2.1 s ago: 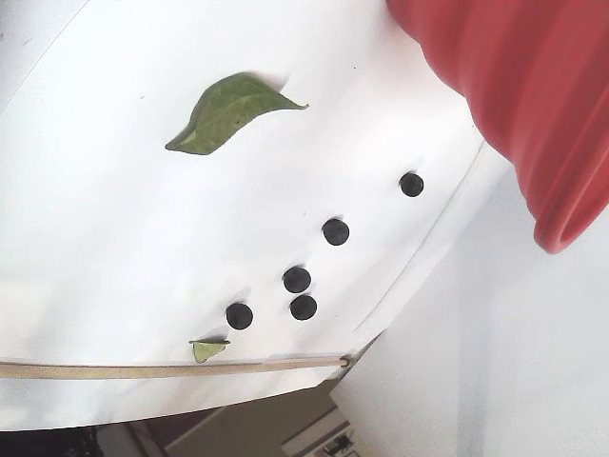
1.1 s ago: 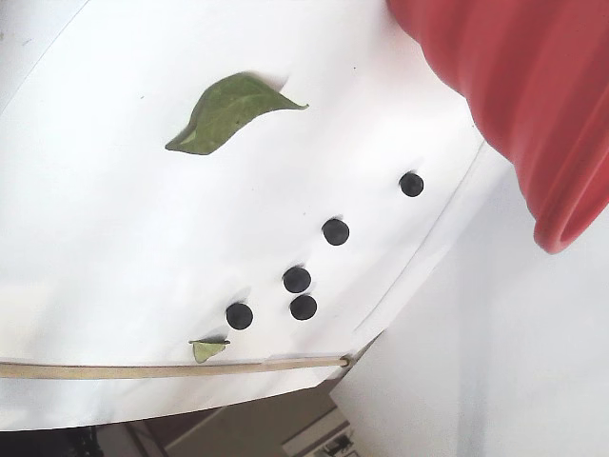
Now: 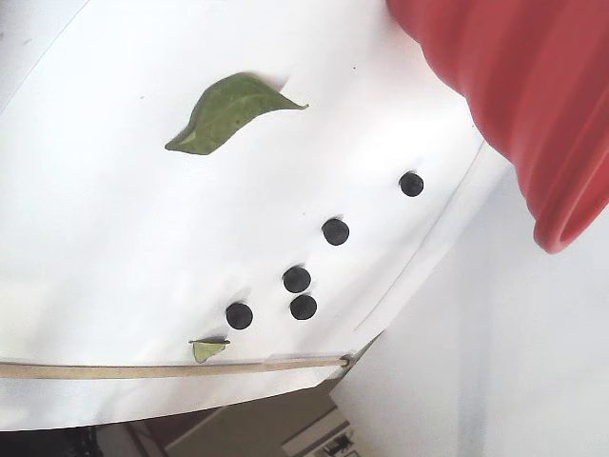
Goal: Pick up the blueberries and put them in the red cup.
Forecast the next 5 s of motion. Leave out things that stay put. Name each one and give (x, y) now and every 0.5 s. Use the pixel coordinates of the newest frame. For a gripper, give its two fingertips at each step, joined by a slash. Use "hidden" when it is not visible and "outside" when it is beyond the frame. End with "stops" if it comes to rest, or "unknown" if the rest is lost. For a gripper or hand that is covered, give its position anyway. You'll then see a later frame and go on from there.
black gripper with pink fingertips: outside outside outside outside outside outside (453, 427)/(453, 451) (438, 395)/(436, 425) (432, 364)/(433, 395) (417, 336)/(419, 370) (404, 303)/(408, 339)

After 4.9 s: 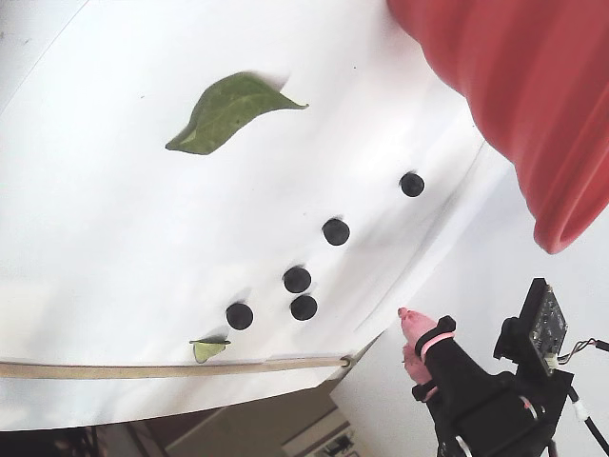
dark blueberry: (412, 185) (412, 185) (412, 185) (412, 185) (412, 185) (412, 185) (412, 185) (413, 188) (407, 195) (412, 200) (433, 204)
black gripper with pink fingertips: (402, 313)/(407, 348) (408, 264)/(411, 302) (410, 227)/(412, 268) (413, 189)/(412, 233) (415, 172)/(412, 217) (416, 161)/(414, 208) (409, 164)/(407, 206) (410, 167)/(407, 202) (402, 174)/(403, 208) (406, 178)/(409, 212) (427, 182)/(429, 218)

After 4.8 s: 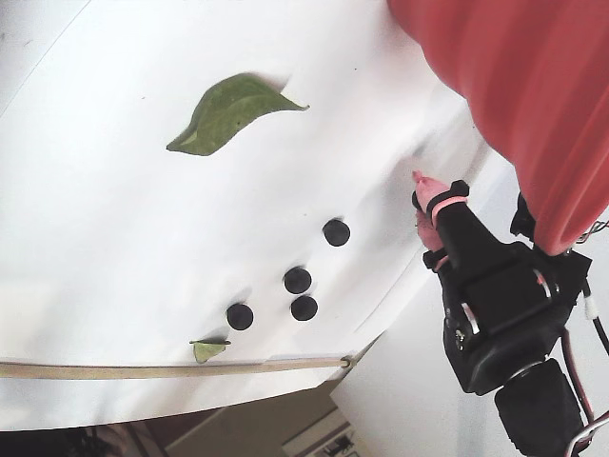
dark blueberry: (424, 199) (446, 212) (477, 241) (506, 277) (531, 314) (548, 315) (584, 286) (605, 212) hidden hidden hidden
black gripper with pink fingertips: (419, 177)/(422, 212) (440, 191)/(441, 227) (474, 221)/(471, 256) (504, 259)/(498, 293) (530, 300)/(522, 332) (548, 306)/(538, 336) (586, 278)/(570, 309) outside (586, 242)/(578, 268) (599, 276)/(592, 297) (582, 325)/(577, 345)

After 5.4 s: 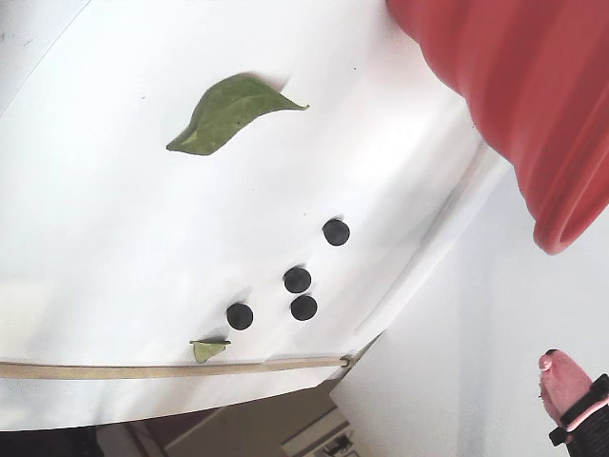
black gripper with pink fingertips: (548, 360)/(545, 383) (473, 344)/(481, 363) (432, 334)/(447, 352) (392, 324)/(414, 341) (351, 314)/(381, 330) (321, 286)/(352, 303) (327, 249)/(357, 269) (322, 234)/(350, 255) (317, 219)/(343, 241) stops

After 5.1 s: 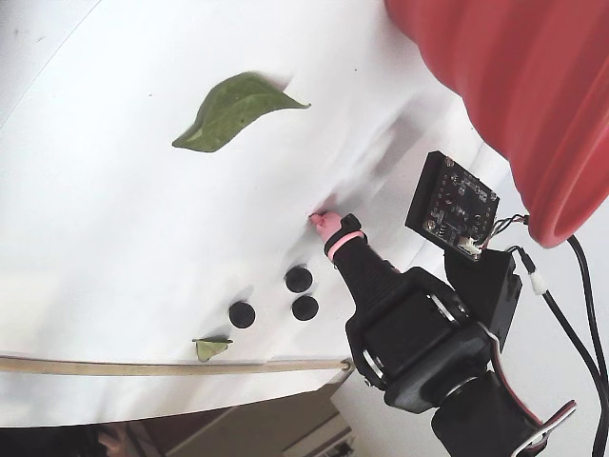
dark blueberry: hidden hidden hidden hidden hidden hidden (441, 302) (452, 324) (464, 347) (520, 328) (580, 305)
black gripper with pink fingertips: (318, 220)/(341, 236) (320, 221)/(342, 235) (338, 227)/(358, 242) (359, 234)/(378, 249) (384, 245)/(401, 261) (409, 269)/(426, 285) (428, 296)/(446, 309) (440, 321)/(461, 328) (452, 346)/(476, 347) (514, 328)/(528, 336) (578, 306)/(577, 325)

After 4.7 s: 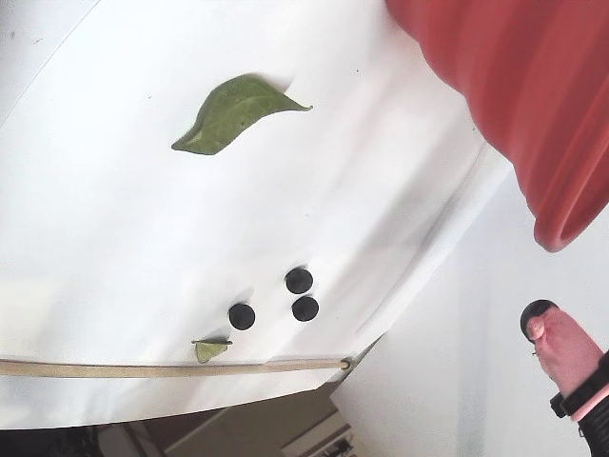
dark blueberry: (541, 322) (605, 294) hidden hidden hidden hidden hidden hidden hidden hidden hidden
black gripper with pink fingertips: (538, 323)/(547, 335) (605, 295)/(598, 318) (584, 329)/(583, 349) (563, 363)/(568, 380) (524, 391)/(537, 403) (458, 410)/(481, 413) (391, 429)/(425, 423) (340, 442)/(379, 436) (299, 422)/(340, 421) (275, 403)/(317, 405) (255, 370)/(297, 375)

